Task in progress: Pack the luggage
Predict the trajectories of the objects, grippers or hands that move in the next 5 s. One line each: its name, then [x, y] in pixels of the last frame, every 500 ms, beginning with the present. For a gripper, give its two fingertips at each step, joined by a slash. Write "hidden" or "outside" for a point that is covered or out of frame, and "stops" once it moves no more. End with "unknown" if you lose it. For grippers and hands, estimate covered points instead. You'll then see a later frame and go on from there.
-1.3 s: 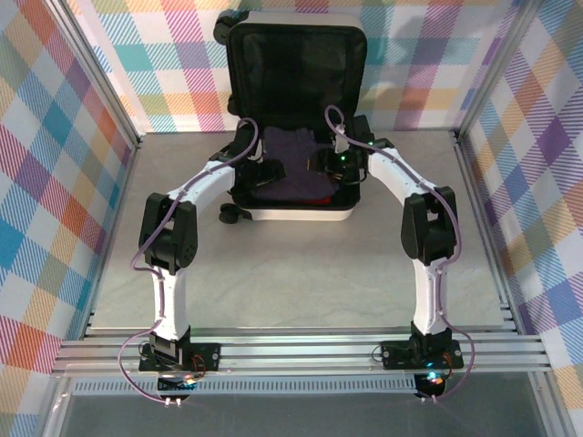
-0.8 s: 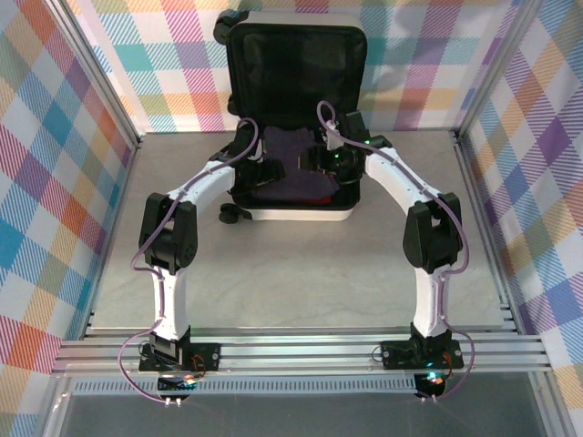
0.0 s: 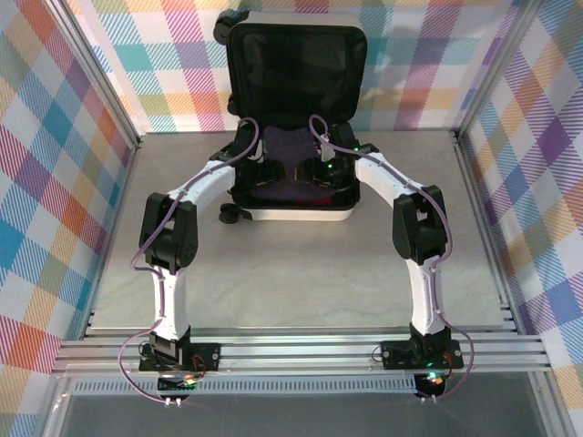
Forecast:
robot's left gripper: [267, 180]/[281, 176] [266, 164]/[282, 159] [270, 152]/[286, 147] [271, 156]/[285, 151] [271, 156]/[285, 150] [262, 158]/[277, 151] [257, 186]/[274, 182] [230, 188]/[248, 184] [210, 197]/[230, 192] [202, 200]/[223, 195] [201, 201]/[222, 196]
robot's right gripper: [300, 179]/[317, 182] [301, 154]/[318, 158] [298, 149]/[314, 154] [297, 151]/[313, 156] [296, 152]/[312, 156] [300, 141]/[317, 145] [317, 94]/[338, 93] [347, 53]/[371, 53] [358, 45]/[381, 46] [357, 46]/[378, 46] [358, 56]/[365, 56]

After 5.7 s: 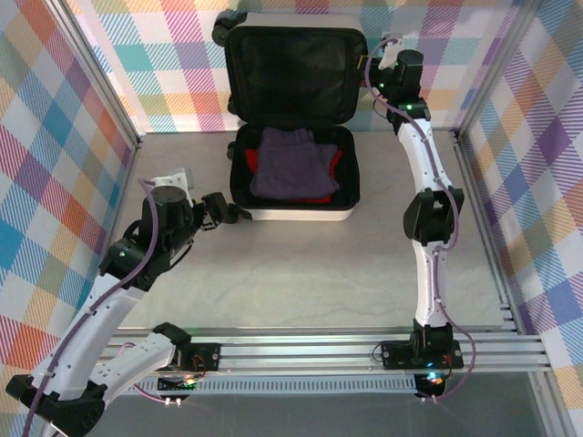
white hard-shell suitcase: [294, 116] [295, 121] [300, 140] [304, 158] [306, 176] [300, 188] [298, 191] [301, 187] [305, 182] [305, 182] [295, 186]
folded purple garment: [293, 166] [294, 168] [295, 182] [296, 196] [296, 208] [293, 212] [291, 213] hidden hidden hidden hidden
folded red garment: [293, 175] [295, 177] [296, 190] [298, 203] [298, 214] [297, 216] [295, 217] hidden hidden hidden hidden
robot's left gripper: [199, 202]/[220, 197] [194, 203]/[215, 198] [194, 204]/[215, 198] [196, 201]/[217, 195] [198, 199]/[218, 193] [212, 233]/[224, 228] [219, 236]/[229, 231] [225, 204]/[234, 198] [221, 174]/[231, 169] [231, 198]/[244, 194] [213, 180]/[226, 176]
robot's right gripper: [362, 58]/[362, 58] [366, 76]/[366, 76] [374, 104]/[374, 104] [376, 130]/[376, 130] [355, 173]/[355, 173] [338, 205]/[338, 204] [329, 237]/[329, 236] [324, 227]/[328, 224] [379, 157]/[394, 161] [370, 186]/[383, 191] [347, 199]/[363, 200]

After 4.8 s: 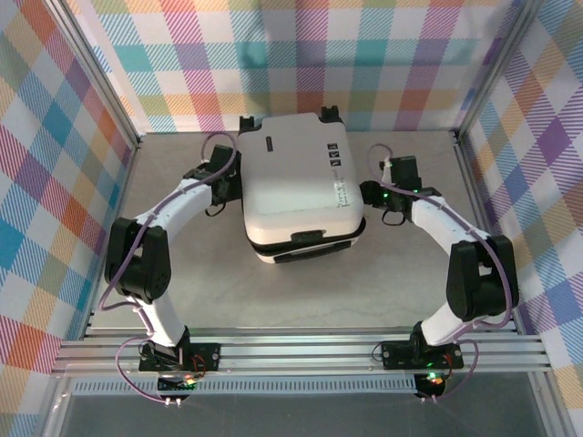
white hard-shell suitcase: [300, 187] [287, 184] [287, 193] [284, 181] [280, 168] [280, 166] stops
robot's left gripper: [222, 194]/[235, 191] [209, 182]/[222, 178] [208, 188]/[222, 185] [212, 164]/[225, 160] [213, 137]/[225, 133] [205, 151]/[219, 147] [197, 173]/[211, 168] [196, 186]/[209, 181] [195, 192]/[209, 187] [196, 201]/[209, 194] [195, 200]/[209, 194]
robot's right gripper: [358, 194]/[373, 197] [347, 200]/[362, 202] [349, 216]/[364, 218] [338, 210]/[352, 213] [331, 190]/[345, 192] [339, 224]/[349, 224] [334, 225]/[339, 224] [329, 222]/[337, 220] [325, 215]/[325, 215] [327, 219]/[327, 219] [318, 226]/[318, 226]

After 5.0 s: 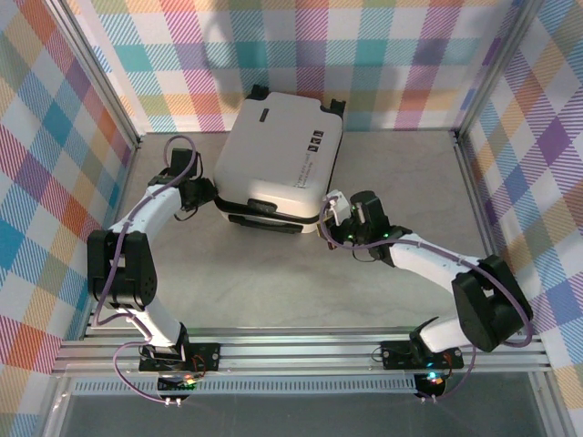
white hard-shell suitcase: [278, 162] [278, 162] [269, 163] [261, 165] stops
robot's left gripper: [195, 200]/[209, 194] [195, 201]/[208, 194] [188, 196]/[202, 188] [187, 195]/[201, 188] [190, 200]/[204, 193] [189, 200]/[204, 193] [186, 198]/[201, 191] [168, 197]/[182, 187] stops
robot's right gripper: [318, 226]/[318, 226] [331, 216]/[339, 214] [309, 206]/[316, 203] [291, 217]/[298, 212] [297, 234]/[304, 229] [289, 233]/[295, 227] [286, 229]/[287, 228] [286, 229]/[286, 229] [285, 231]/[286, 231] [286, 237]/[293, 230] [282, 242]/[289, 234]

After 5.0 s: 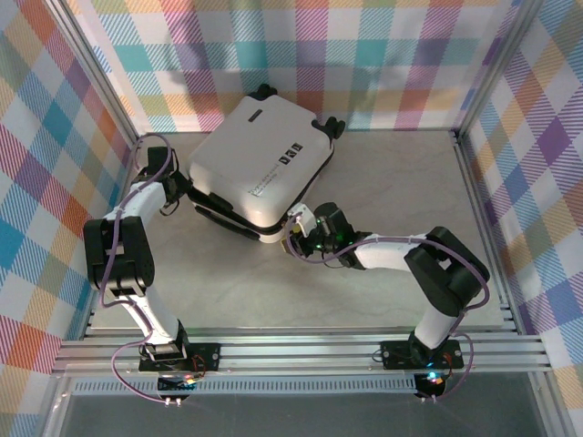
robot's left gripper: [171, 196]/[183, 186] [171, 195]/[183, 185] [169, 196]/[181, 186] [168, 197]/[181, 186] [168, 197]/[181, 186] [168, 197]/[180, 186] [164, 201]/[177, 190] stops
robot's right gripper: [282, 242]/[289, 234] [282, 233]/[283, 232] [285, 233]/[288, 229] [290, 232]/[299, 224] [278, 242]/[289, 234] [284, 234]/[285, 233] [295, 226]/[295, 226] [292, 237]/[295, 233] [292, 233]/[298, 226] [292, 231]/[299, 223] [288, 224]/[293, 216]

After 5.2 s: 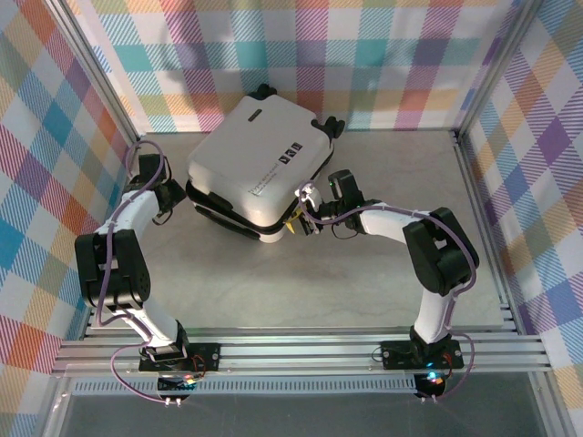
white hard-shell suitcase: [260, 166] [260, 166] [260, 166] [260, 166] [260, 166] [260, 166] [261, 167] [268, 173] [271, 182] [269, 183] [265, 182]
robot's left gripper: [163, 205]/[176, 195] [163, 205]/[176, 194] [163, 205]/[176, 194] [163, 205]/[176, 194] [162, 206]/[175, 196] [160, 206]/[174, 196] [160, 203]/[173, 193] [173, 208]/[185, 197] [179, 209]/[192, 198] [179, 220]/[193, 210] [182, 227]/[197, 218]
robot's right gripper: [287, 226]/[292, 218] [287, 232]/[291, 225] [286, 232]/[290, 225] [286, 230]/[288, 228] [288, 231]/[288, 229] [288, 228]/[288, 228] [294, 231]/[294, 230] [291, 243]/[291, 243] [282, 256]/[282, 256] [272, 259]/[273, 259] [256, 249]/[256, 249]

